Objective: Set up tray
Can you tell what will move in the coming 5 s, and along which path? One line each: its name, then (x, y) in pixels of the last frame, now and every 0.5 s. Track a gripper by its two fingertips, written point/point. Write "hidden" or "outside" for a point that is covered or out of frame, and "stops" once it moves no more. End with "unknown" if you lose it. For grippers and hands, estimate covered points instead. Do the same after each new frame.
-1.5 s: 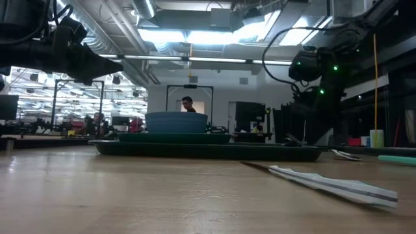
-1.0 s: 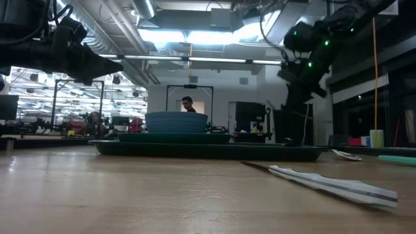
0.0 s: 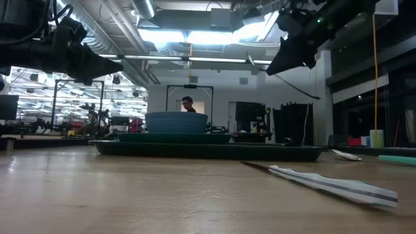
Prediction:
metal fork: (281, 79) (282, 81) (282, 83) (282, 86) (275, 85) (265, 105) (265, 125) (262, 135) (264, 142) stops
robot's right gripper: (266, 73)/(266, 73) (272, 79)/(273, 79) (271, 82)/(272, 82) (263, 80)/(264, 81) (263, 80)/(264, 80) (254, 103)/(255, 103) (263, 125)/(264, 125) (256, 135)/(257, 135) (259, 143)/(260, 143) stops

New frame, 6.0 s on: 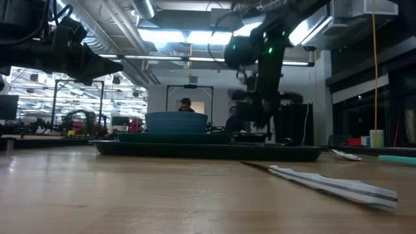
robot's right gripper: (257, 129)/(260, 129) (266, 92)/(268, 92) (273, 72)/(274, 72) (313, 87)/(313, 87) (364, 106)/(364, 106) (386, 128)/(386, 128) (394, 142)/(395, 141) (399, 161)/(399, 158) (388, 169)/(388, 165) (377, 165)/(378, 161) (381, 165)/(381, 163)

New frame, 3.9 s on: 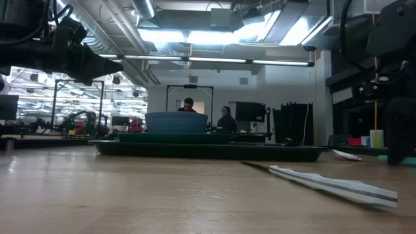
spoon with green handle: (384, 158) (384, 158) (384, 158) (375, 143) (358, 116) (342, 89) (322, 75) (293, 65) (257, 52) (242, 62) (244, 82)
robot's right gripper: (388, 168)/(388, 165) (376, 165)/(378, 161) (379, 165)/(380, 162) (383, 165)/(384, 165) (358, 131)/(360, 132) (321, 83)/(322, 85) (297, 69)/(298, 72) (271, 61)/(273, 63) (237, 51)/(240, 52) (230, 59)/(232, 60) (238, 87)/(241, 88)

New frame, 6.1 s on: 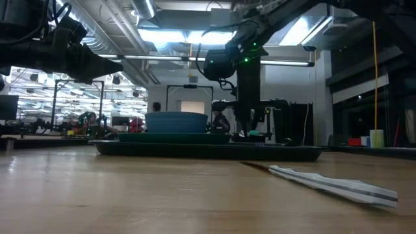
spoon with green handle: (249, 134) (247, 139) (247, 145) stops
robot's right gripper: (245, 136)/(248, 136) (245, 139)/(248, 139) (245, 150)/(248, 150) (242, 150)/(250, 150) (249, 135)/(257, 134) (253, 91)/(260, 90) (249, 71)/(257, 71) (266, 53)/(274, 56) (293, 27)/(302, 34) (284, 28)/(293, 36) (276, 76)/(287, 80)

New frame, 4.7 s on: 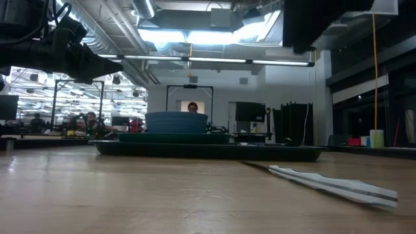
knife with white handle: (324, 183) (324, 183) (324, 183) (331, 183) (329, 184) (330, 179) (329, 169) (315, 86) (304, 118) (311, 121) (304, 99)
robot's right gripper: (282, 46)/(292, 52) (262, 98)/(275, 101) (257, 157)/(272, 156) (257, 160)/(272, 158) (257, 180)/(272, 178) (260, 180)/(263, 180) (265, 168)/(267, 168) (259, 92)/(260, 93) (251, 107)/(251, 107) (270, 104)/(270, 104) (286, 82)/(287, 82)

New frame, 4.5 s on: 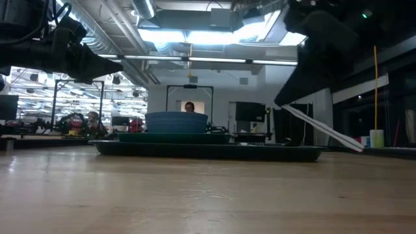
knife with white handle: (311, 121) (304, 99) (292, 91) (290, 84) (287, 90) (285, 111) (281, 133) (280, 137) (284, 144) (283, 146) (281, 146)
robot's right gripper: (270, 104)/(270, 104) (286, 82)/(287, 82) (275, 79)/(275, 79) (280, 77)/(281, 78) (278, 89)/(279, 89) (277, 112)/(279, 112) (276, 137)/(277, 137) (275, 138)/(276, 138) (280, 148)/(281, 148) (276, 148)/(277, 148) (271, 147)/(274, 147)

